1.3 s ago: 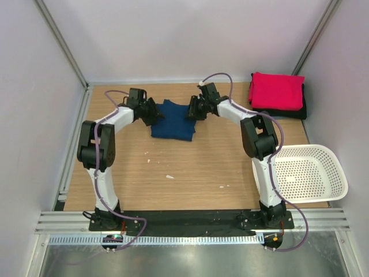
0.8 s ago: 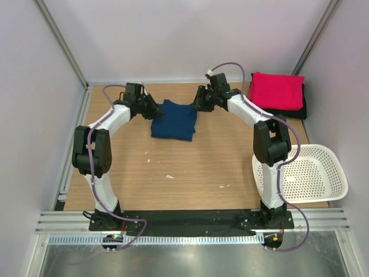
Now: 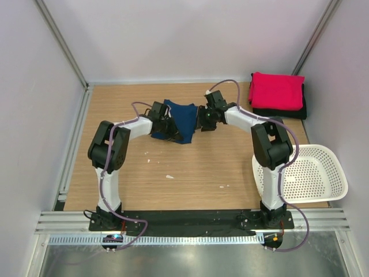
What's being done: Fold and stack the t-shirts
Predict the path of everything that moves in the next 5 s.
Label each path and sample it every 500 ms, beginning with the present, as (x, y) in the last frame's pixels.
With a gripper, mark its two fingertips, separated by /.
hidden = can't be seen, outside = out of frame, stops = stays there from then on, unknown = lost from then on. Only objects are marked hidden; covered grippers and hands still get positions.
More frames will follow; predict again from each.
folded navy blue t-shirt: (174, 122) (172, 122) (172, 122) (187, 119) (212, 108) (237, 97) (241, 91) (249, 79) (261, 76) (272, 86) (274, 87)
robot's left gripper: (182, 139)/(183, 138) (161, 113)/(172, 107) (132, 120)/(145, 111) (125, 122)/(139, 113) (122, 121)/(136, 113) (123, 121)/(137, 112) (125, 121)/(139, 112) (126, 121)/(140, 112) stops
robot's right gripper: (194, 129)/(201, 130) (187, 118)/(199, 125) (183, 123)/(192, 128) (197, 123)/(197, 123) (228, 97)/(228, 97) (238, 85)/(239, 85) (246, 75)/(247, 75) (253, 68)/(254, 68) (276, 66)/(276, 66) (288, 85)/(289, 85) (288, 80)/(305, 82)

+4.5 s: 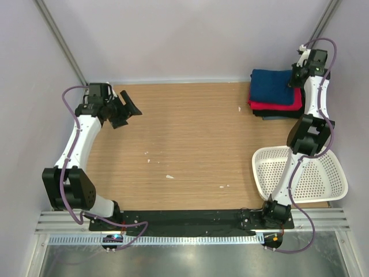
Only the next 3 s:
robot's left gripper: (128, 122)/(141, 113) (128, 122)/(141, 113) (126, 120)/(140, 112) (125, 123)/(139, 115) (117, 102)/(134, 94) (120, 121)/(137, 114) (119, 123)/(136, 115)
robot's right gripper: (288, 85)/(289, 85) (288, 80)/(305, 82) (281, 57)/(300, 61) (274, 88)/(292, 93) (286, 58)/(306, 66) (271, 117)/(287, 129) (269, 118)/(285, 130)

